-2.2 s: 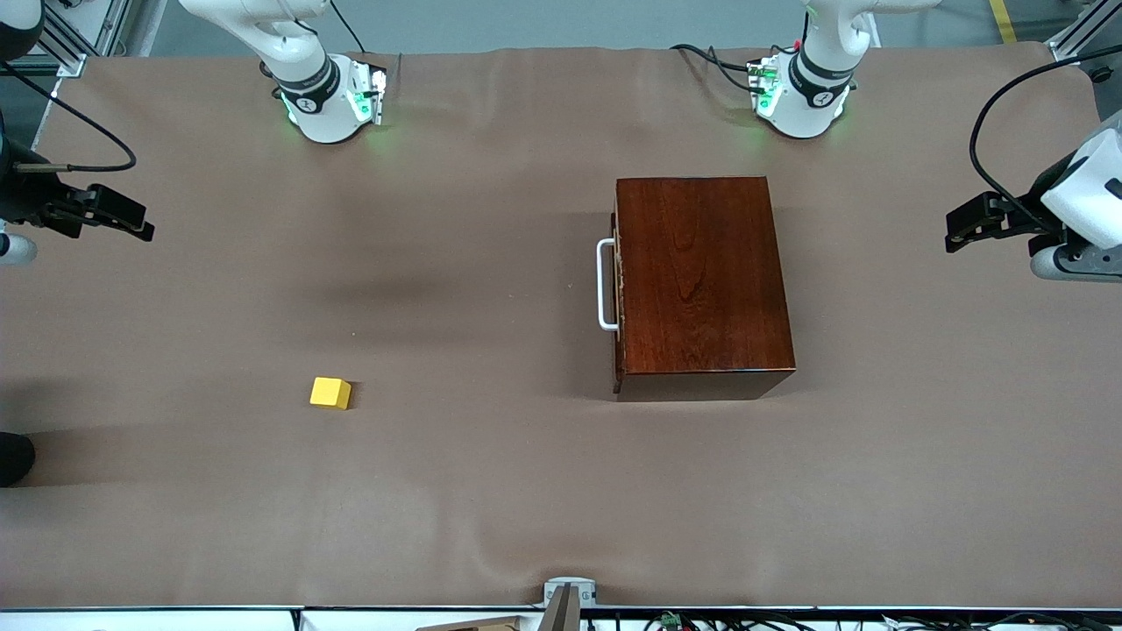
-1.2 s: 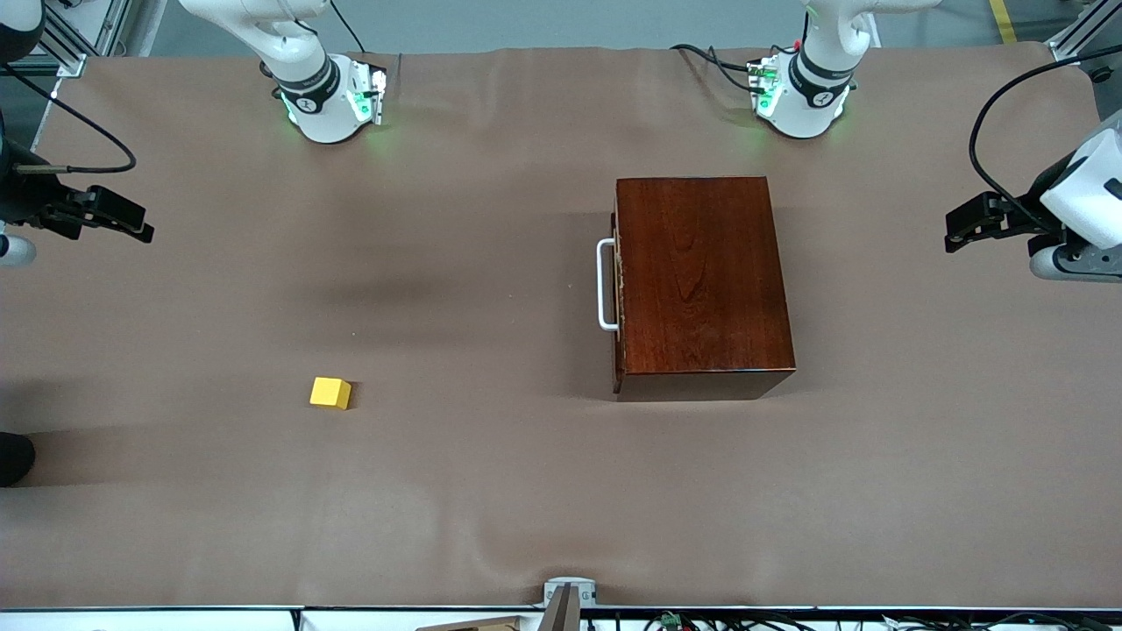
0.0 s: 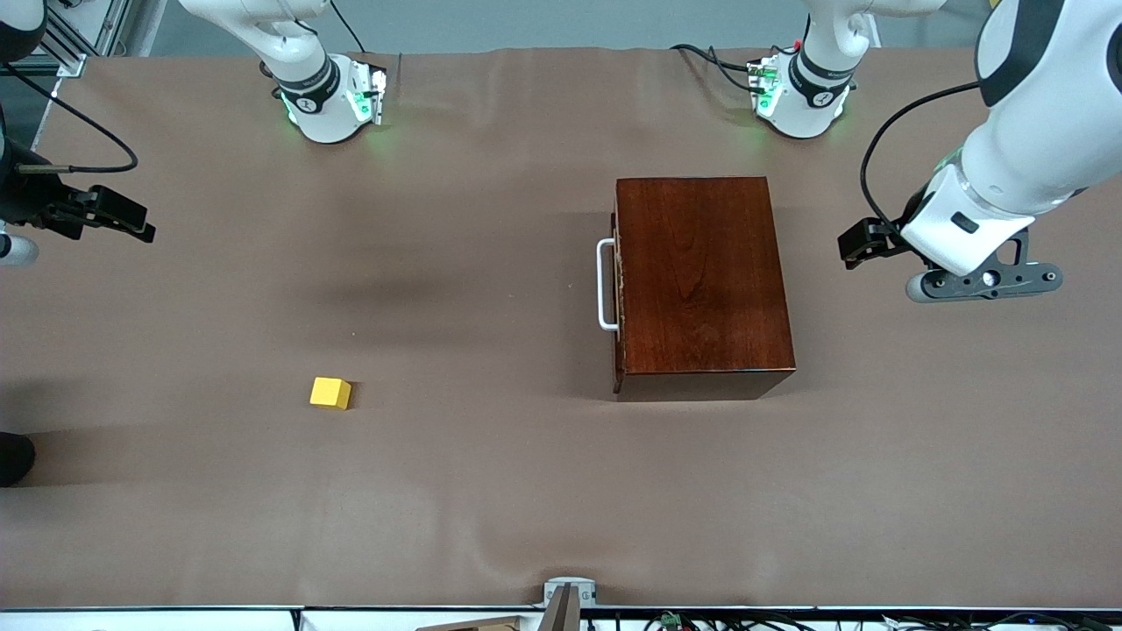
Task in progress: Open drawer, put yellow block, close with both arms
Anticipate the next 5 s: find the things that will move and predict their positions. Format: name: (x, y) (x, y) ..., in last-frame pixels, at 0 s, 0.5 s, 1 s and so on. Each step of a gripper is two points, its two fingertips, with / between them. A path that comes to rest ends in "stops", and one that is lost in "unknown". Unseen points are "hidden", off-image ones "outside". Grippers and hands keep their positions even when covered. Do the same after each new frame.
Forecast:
robot's left gripper: (850, 263)/(921, 258) (822, 260)/(892, 253) (768, 272)/(836, 262) (621, 295)/(682, 284) (552, 322)/(610, 317) (537, 351)/(592, 349) (545, 336)/(600, 332) (558, 312)/(610, 307) (547, 291)/(598, 287) (556, 288)/(604, 282) (551, 283)/(598, 277)

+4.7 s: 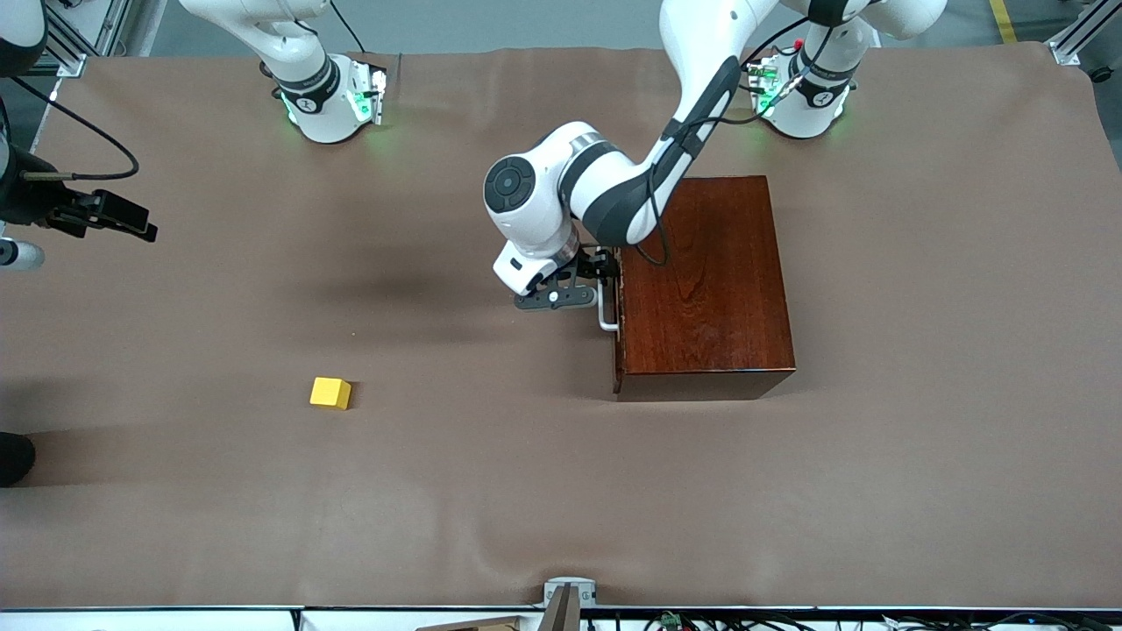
wooden drawer with white handle: (689, 286) (678, 286) (673, 286) (654, 287) (640, 287) (630, 287) (619, 287) stops
robot's left gripper: (555, 286)/(602, 281) (542, 284)/(589, 276) (534, 286)/(581, 279) (528, 290)/(576, 287) (500, 293)/(549, 290) (488, 290)/(537, 288) (479, 289)/(529, 286) (457, 284)/(512, 283) (562, 367)/(620, 350) (756, 436)/(810, 407) (893, 430)/(952, 403)
robot's right gripper: (87, 231)/(152, 235) (87, 231)/(152, 235) (87, 231)/(152, 235) (87, 231)/(152, 235) (88, 231)/(153, 235) (89, 231)/(153, 235) (89, 231)/(154, 235) (89, 231)/(154, 235) (109, 244)/(176, 244) (235, 259)/(301, 255) (280, 334)/(335, 335)

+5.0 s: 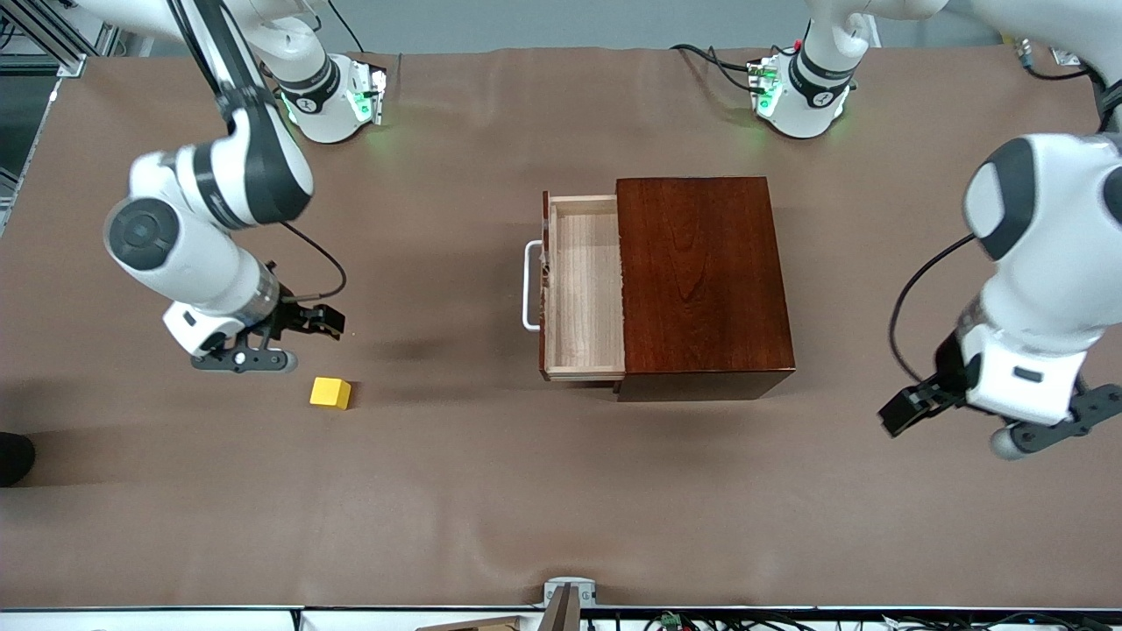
yellow block: (331, 393) (331, 393) (331, 393) (331, 393) (309, 375) (343, 321) (449, 284) (562, 284) (580, 305) (586, 317) (587, 317)
robot's left gripper: (892, 430)/(951, 403) (922, 343)/(992, 332) (954, 262)/(1031, 262) (949, 224)/(1027, 230) (939, 216)/(1014, 224) stops
robot's right gripper: (280, 334)/(335, 334) (288, 365)/(336, 368) (304, 381)/(350, 385) (319, 399)/(348, 402) (299, 389)/(328, 392) (266, 324)/(300, 326) (460, 260)/(495, 266) (548, 282)/(579, 289) (565, 303)/(595, 309) (571, 319)/(600, 324) (559, 321)/(609, 329)

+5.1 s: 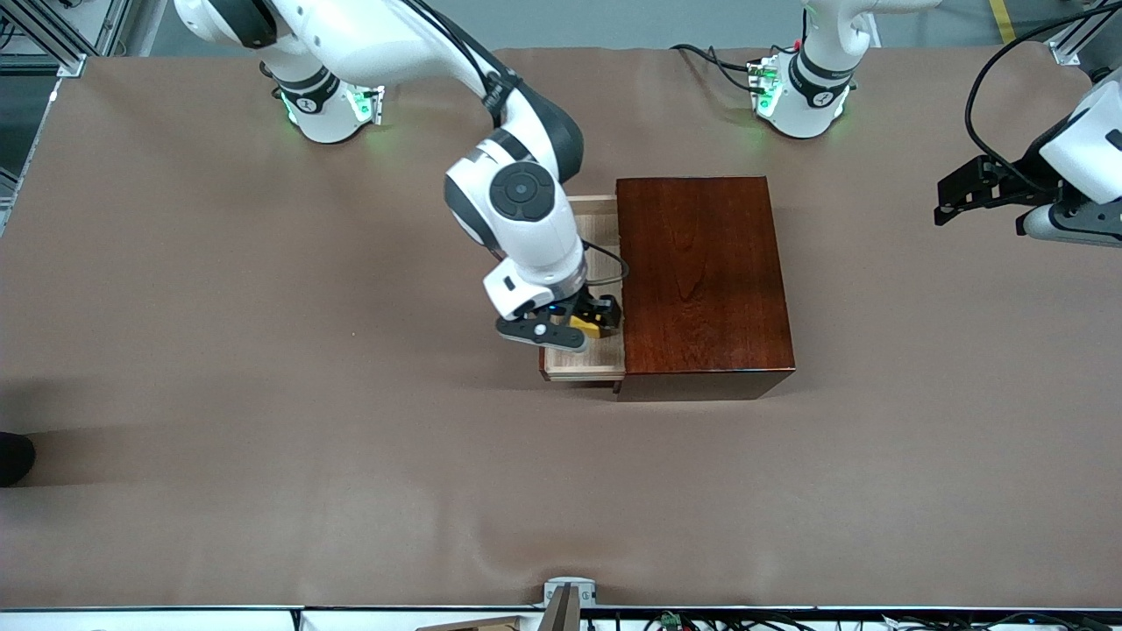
yellow block: (587, 317) (587, 317) (587, 317) (587, 317) (587, 317) (587, 317) (588, 318) (593, 319) (613, 318) hidden hidden
wooden drawer with white handle: (617, 287) (617, 287) (617, 287) (617, 287) (617, 287) (617, 287) (618, 287) (623, 288) (647, 288) (675, 286) (689, 286)
robot's left gripper: (939, 220)/(1014, 228) (911, 226)/(984, 228) (775, 243)/(840, 227) (622, 239)/(675, 212) (545, 254)/(582, 214) (519, 278)/(533, 229) (529, 292)/(531, 245) (538, 303)/(538, 256) (559, 302)/(558, 255) (608, 304)/(605, 256) (614, 306)/(610, 258)
robot's right gripper: (548, 318)/(600, 328) (414, 282)/(474, 295) (185, 261)/(251, 267) (96, 249)/(158, 261) (73, 251)/(133, 267) (77, 256)/(142, 262) stops

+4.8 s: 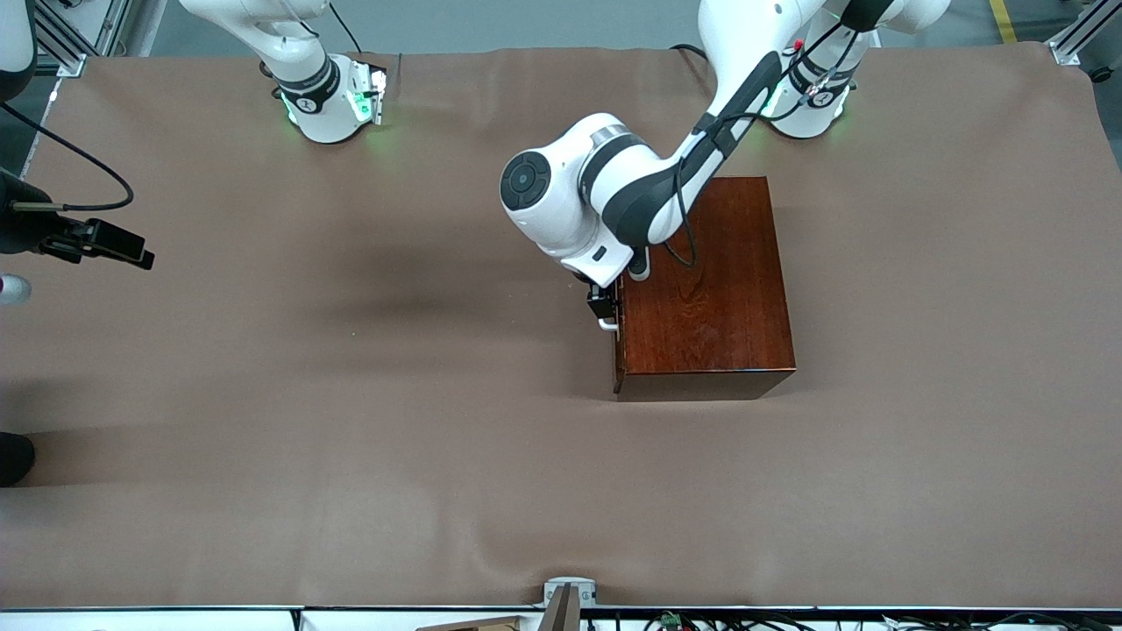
robot's left gripper: (614, 305)/(611, 258) (630, 315)/(622, 264) (784, 392)/(770, 333) (917, 409)/(916, 345) (974, 354)/(997, 297) (951, 293)/(1005, 257) (943, 259)/(1013, 248) (948, 230)/(1024, 228) (945, 215)/(1022, 214) (950, 208)/(1027, 207) (941, 207)/(1017, 208)

